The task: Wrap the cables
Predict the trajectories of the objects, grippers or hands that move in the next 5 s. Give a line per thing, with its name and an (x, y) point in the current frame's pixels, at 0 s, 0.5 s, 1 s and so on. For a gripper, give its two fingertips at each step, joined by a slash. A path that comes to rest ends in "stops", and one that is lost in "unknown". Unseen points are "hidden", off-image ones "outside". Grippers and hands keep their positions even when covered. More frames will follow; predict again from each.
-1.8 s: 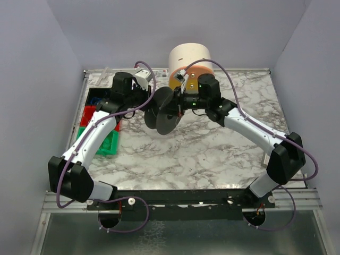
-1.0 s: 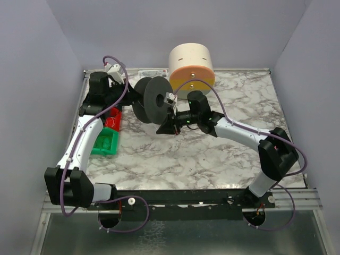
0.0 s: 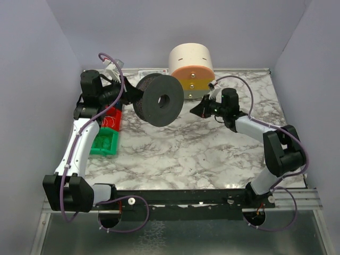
dark grey cable spool: (159, 100) (166, 111) (163, 111) (159, 110) (153, 104) (150, 98) (152, 97) (156, 100) (161, 107) (163, 116) (163, 119)
thin white cable: hidden (188, 88) hidden (159, 116) (153, 118) hidden hidden hidden hidden hidden hidden
robot's left gripper: (146, 93)/(146, 93) (156, 103)/(156, 103) (154, 104)/(154, 104) (150, 101)/(150, 101) (144, 97)/(144, 97) (138, 94)/(138, 94) (140, 91)/(140, 91) (143, 94)/(143, 94) (151, 99)/(151, 99) (154, 105)/(154, 105) (158, 114)/(158, 114)
robot's right gripper: (190, 110)/(190, 110) (193, 81)/(193, 81) (186, 92)/(186, 92) (160, 109)/(160, 109) (152, 117)/(152, 117) (156, 135)/(156, 135) (169, 125)/(169, 125) (182, 112)/(182, 112) (187, 105)/(187, 105) (189, 103)/(189, 103) (190, 99)/(190, 99)

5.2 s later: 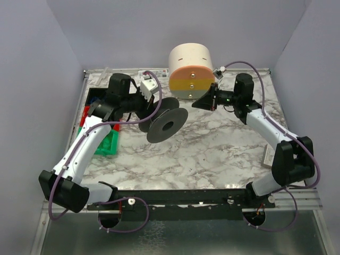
dark grey cable spool: (163, 120) (168, 113) (162, 95) (160, 90) (162, 88) (165, 88) (167, 92) (169, 97) (170, 101) (175, 107) (186, 122)
robot's left gripper: (158, 111)/(158, 111) (160, 104)/(160, 104) (152, 87)/(152, 87) (149, 86)/(149, 86) (150, 84)/(150, 84) (151, 85)/(151, 85) (153, 88)/(153, 88) (156, 92)/(156, 92) (156, 94)/(156, 94) (159, 98)/(159, 98) (176, 115)/(176, 115)
robot's right gripper: (192, 105)/(192, 105) (197, 117)/(197, 112) (173, 126)/(173, 120) (169, 116)/(169, 116) (175, 114)/(175, 114) (178, 113)/(178, 113) (183, 108)/(183, 108) (186, 100)/(186, 99) (200, 88)/(201, 85) (203, 96)/(205, 92) (210, 103)/(214, 96)

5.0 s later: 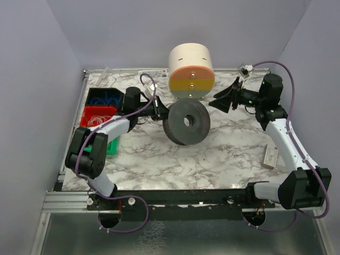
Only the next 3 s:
dark grey cable spool: (186, 122) (190, 131) (191, 131) (198, 133) stops
robot's left gripper: (175, 115)/(175, 115) (179, 126)/(179, 126) (179, 129)/(182, 127) (173, 127)/(180, 123) (162, 123)/(173, 120) (140, 102)/(156, 106) (119, 113)/(138, 122)
robot's right gripper: (210, 103)/(214, 96) (214, 103)/(220, 97) (214, 104)/(220, 97) (214, 104)/(220, 97) (213, 105)/(221, 97) (222, 103)/(236, 92) (239, 114)/(260, 106)

